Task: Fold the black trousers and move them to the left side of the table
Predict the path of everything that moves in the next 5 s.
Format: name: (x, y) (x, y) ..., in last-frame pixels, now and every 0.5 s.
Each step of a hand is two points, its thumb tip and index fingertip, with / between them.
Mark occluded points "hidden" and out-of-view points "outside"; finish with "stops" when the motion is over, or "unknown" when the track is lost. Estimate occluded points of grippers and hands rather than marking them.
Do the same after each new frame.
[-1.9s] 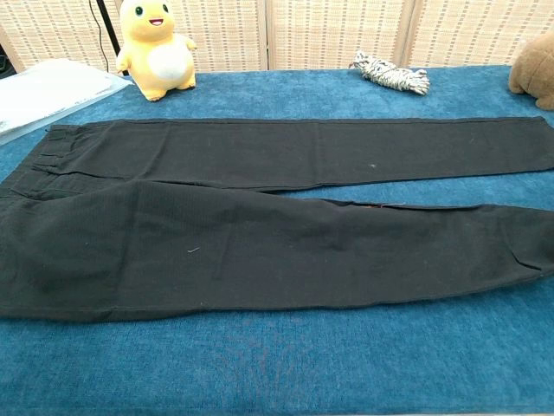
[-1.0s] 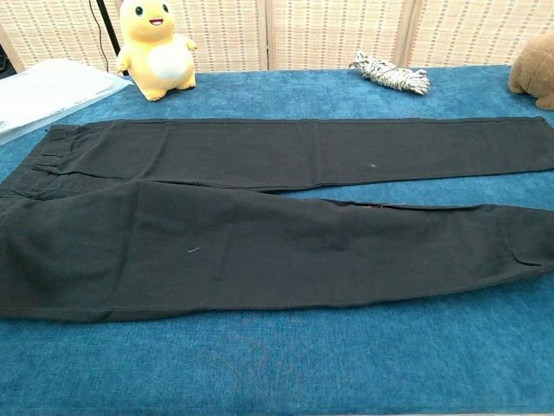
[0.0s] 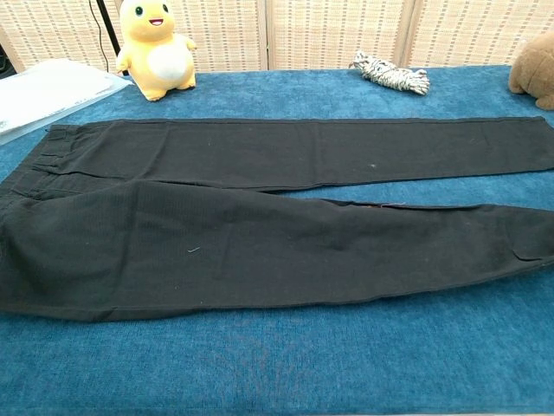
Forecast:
black trousers: (255, 218) (255, 217) (253, 211) (249, 187) (258, 167) (258, 159) (257, 156) (256, 156) (255, 154) stops
left robot hand: outside outside outside outside (20, 145)/(26, 132) (40, 128)/(43, 116) (50, 119)/(50, 108) (59, 114)/(57, 104) (61, 111)/(58, 100) stops
right robot hand: outside outside outside outside (548, 144)/(548, 134) (542, 132)/(542, 123) (533, 131)/(535, 123) (527, 132)/(529, 124) (519, 126)/(520, 118) (514, 127)/(516, 119) (506, 119)/(507, 112)

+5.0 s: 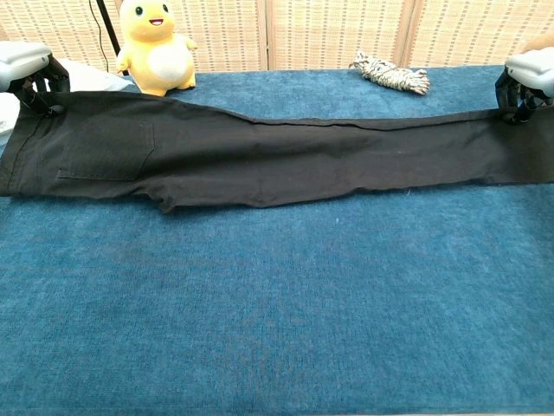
left robot hand: (61, 109)/(57, 100) (58, 107)/(54, 97) (55, 111)/(52, 101) (68, 126)/(85, 64) (53, 152)/(87, 71) (2, 177)/(45, 104) (10, 195)/(47, 121) (27, 207)/(57, 132) (44, 203)/(70, 129) (41, 189)/(68, 120) (33, 194)/(56, 156)
right robot hand: (506, 119)/(507, 112) (503, 116)/(505, 109) (499, 130)/(483, 81) (492, 118)/(476, 48) (497, 123)/(474, 42) outside outside outside outside outside outside

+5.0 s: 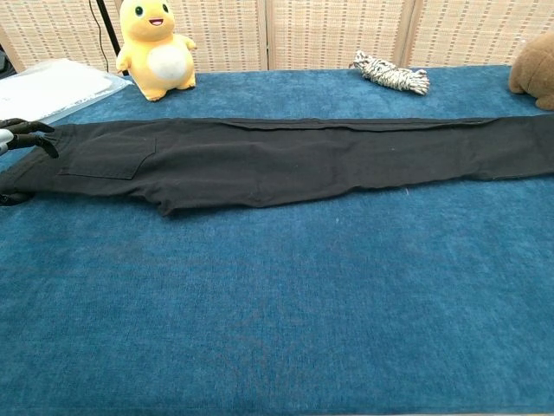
black trousers: (258, 159) (259, 158) (255, 157) (234, 156) (195, 164) (169, 175) (169, 191) (169, 183) (203, 175) (245, 170) (272, 170)
left robot hand: (33, 194)/(56, 156) (30, 168)/(45, 161) (30, 154)/(42, 152) outside outside outside outside (17, 42)/(36, 36) (143, 45)/(161, 41) (244, 59)/(262, 57) (316, 72)/(334, 71)

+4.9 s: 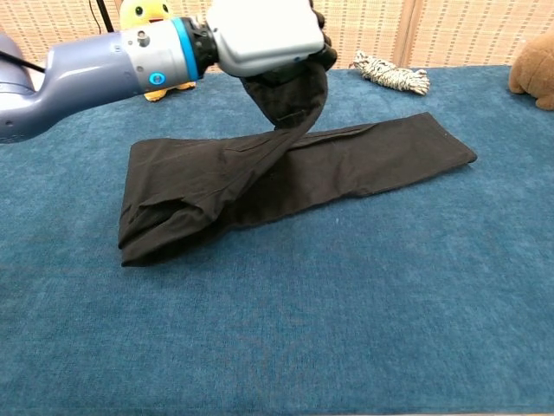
black trousers: (268, 170) (288, 169) (292, 172) (291, 177) stops
left robot hand: (305, 70)/(323, 69) (360, 79)/(379, 80) (390, 80)/(421, 72) (333, 83)/(397, 40) (244, 102)/(321, 31) (142, 150)/(205, 79) (108, 200)/(167, 148) (113, 218)/(163, 179) (140, 222)/(185, 189) (159, 214)/(197, 188) (168, 212)/(207, 190)

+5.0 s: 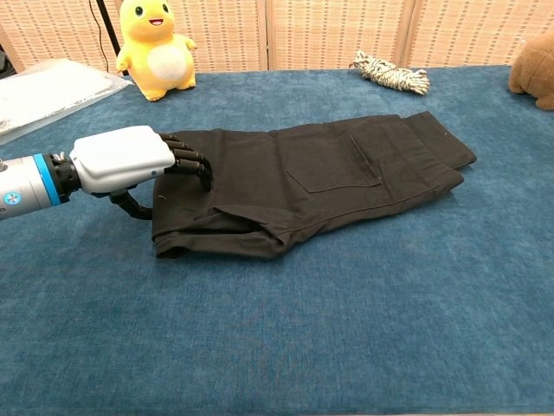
black trousers: (291, 180) (291, 179) (263, 181) (173, 193) (123, 204) (164, 189) (200, 190) (218, 187) stops
left robot hand: (168, 212)/(207, 190) (170, 201)/(200, 193) (125, 197)/(156, 190) (16, 194)/(45, 188) outside (59, 143)/(88, 128) (183, 140)/(212, 139) (252, 141)/(277, 142) (267, 157)/(313, 139) (282, 140)/(358, 71) (136, 162)/(177, 119)

